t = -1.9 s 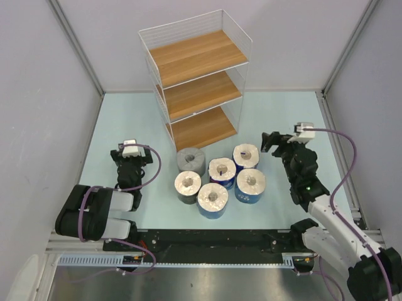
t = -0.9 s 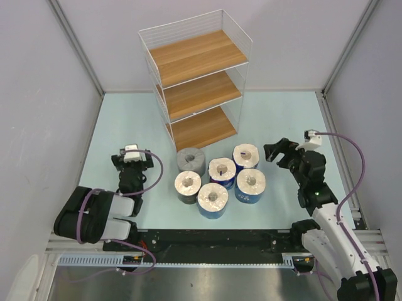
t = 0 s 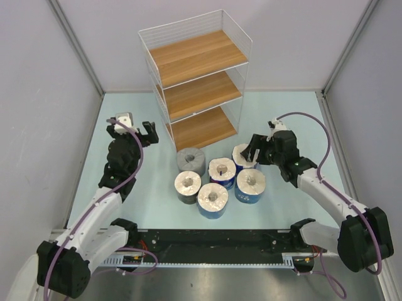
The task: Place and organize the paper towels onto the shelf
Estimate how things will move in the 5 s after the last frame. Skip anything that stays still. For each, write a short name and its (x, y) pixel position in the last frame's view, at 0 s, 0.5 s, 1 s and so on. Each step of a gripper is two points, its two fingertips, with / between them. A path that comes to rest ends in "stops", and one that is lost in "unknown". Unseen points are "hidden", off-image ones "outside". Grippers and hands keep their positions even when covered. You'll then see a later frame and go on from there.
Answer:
dark blue wrapped paper roll: (246, 159) (246, 159) (246, 158) (243, 124) (227, 101) (213, 88) (211, 88) (208, 84) stops
robot's left gripper: (130, 125)/(153, 122) (134, 126)/(156, 125) (136, 126)/(158, 125) (137, 126)/(159, 125) (139, 125)/(161, 124) (141, 124)/(162, 124) (141, 124)/(162, 124) (142, 125)/(163, 124) (142, 127)/(163, 126) stops
robot's right gripper: (243, 153)/(258, 155) (246, 152)/(262, 154) (250, 155)/(257, 156) (254, 124)/(260, 125) (236, 82)/(242, 83) (223, 78)/(230, 78) (218, 78)/(236, 78) (226, 74)/(245, 74) (220, 142)/(239, 138) (221, 160)/(239, 154) (222, 167)/(238, 162)

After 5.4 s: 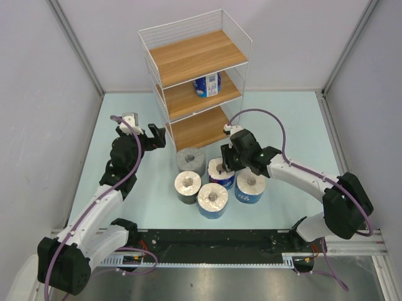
dark blue wrapped paper roll: (222, 174) (218, 153) (208, 111) (197, 97) (193, 95) (191, 93) (191, 94) (186, 93) (183, 92) stops
robot's right gripper: (224, 166)/(232, 163) (229, 152)/(233, 151) (219, 102)/(224, 101) (205, 93)/(210, 92) (202, 85)/(207, 84) (199, 84)/(207, 82) (195, 86)/(211, 84) (212, 76)/(230, 74) (233, 131)/(253, 129) (250, 168)/(270, 169) (252, 179)/(269, 181)

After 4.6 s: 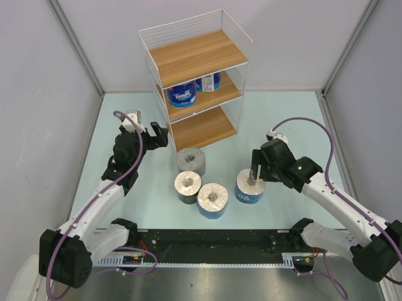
light blue wrapped paper roll: (250, 186) (249, 186) (247, 181) (235, 157) (223, 131) (217, 127) stops
robot's right gripper: (251, 174)/(271, 175) (252, 180)/(269, 182) (251, 182)/(260, 183) (242, 155)/(251, 156) (229, 128)/(238, 129) (223, 125)/(231, 127) (221, 126)/(230, 127) (215, 118)/(228, 120) (201, 146)/(219, 142) (209, 187)/(226, 178) (215, 191)/(230, 184)

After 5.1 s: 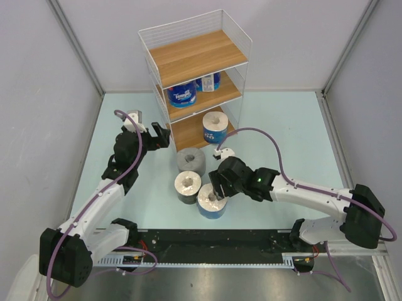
light blue wrapped paper roll: (212, 201) (212, 201) (226, 172) (221, 148) (203, 143) (198, 138) (196, 133) stops
grey wrapped paper roll: (191, 163) (191, 163) (191, 163) (191, 163) (183, 163) stops
robot's right gripper: (215, 192)/(229, 185) (213, 195)/(224, 190) (228, 172)/(239, 170) (228, 144)/(238, 145) (207, 140)/(217, 140) (202, 137)/(212, 136) (201, 130)/(210, 130) (195, 125)/(211, 125) (186, 156)/(203, 150) (187, 187)/(203, 178) (186, 185)/(202, 177)

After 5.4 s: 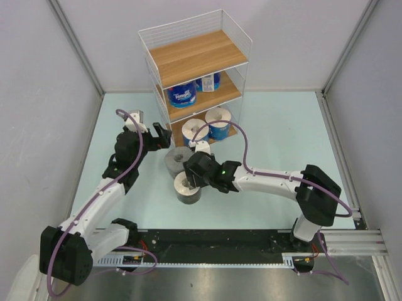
black wrapped paper roll: (188, 187) (191, 180) (214, 121) (213, 66) (215, 46) (215, 42) (210, 37) stops
robot's left gripper: (151, 132)/(170, 131) (151, 132)/(170, 131) (151, 132)/(170, 131) (151, 132)/(170, 130) (151, 131)/(170, 130) (151, 132)/(170, 130) (151, 132)/(171, 130) (151, 132)/(171, 130) (145, 132)/(165, 129) stops
robot's right gripper: (190, 181)/(205, 176) (193, 180)/(200, 178) (225, 129)/(233, 129) (223, 52)/(233, 52) (226, 41)/(236, 41) (221, 36)/(237, 36) (218, 23)/(234, 22) (190, 97)/(206, 87) (181, 161)/(197, 155) (181, 156)/(196, 154) (181, 157)/(195, 156)

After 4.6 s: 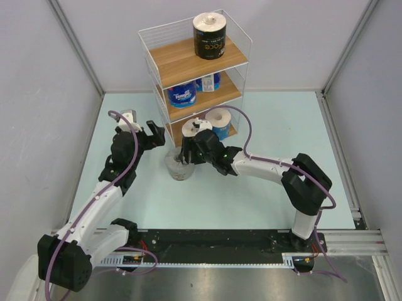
grey wrapped paper roll: (180, 163) (180, 164) (186, 162) (190, 105) (188, 76) (185, 53) (190, 51) (187, 52) (185, 49) stops
robot's right gripper: (180, 156)/(196, 154) (183, 157)/(192, 156) (191, 155)/(198, 153) (198, 99)/(208, 95) (192, 62)/(202, 59) (192, 46)/(204, 43) (198, 43)/(209, 41) (192, 47)/(207, 43) (188, 39)/(209, 35) (186, 24)/(209, 20) (228, 57)/(251, 52)

